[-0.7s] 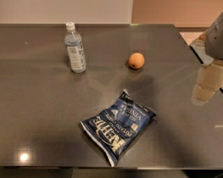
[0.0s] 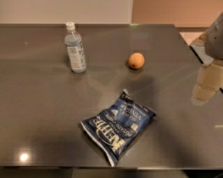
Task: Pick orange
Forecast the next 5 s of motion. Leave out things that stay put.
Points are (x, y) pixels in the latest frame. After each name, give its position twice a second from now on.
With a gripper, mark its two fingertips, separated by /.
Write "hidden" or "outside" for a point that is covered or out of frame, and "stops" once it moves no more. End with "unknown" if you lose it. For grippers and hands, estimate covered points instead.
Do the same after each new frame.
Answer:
orange: (136, 61) (136, 61) (136, 61) (136, 61) (136, 61) (136, 61) (136, 61) (136, 61) (136, 60) (136, 58) (136, 54)
robot gripper: (198, 103)/(193, 45) (184, 96)/(181, 45) (171, 90)/(169, 44) (159, 84)/(160, 44) (151, 78)/(154, 47) (145, 73)/(150, 50) (143, 71)/(147, 52) (139, 70)/(144, 53) (137, 68)/(141, 55) (136, 64)/(140, 54) (136, 59)/(139, 50)

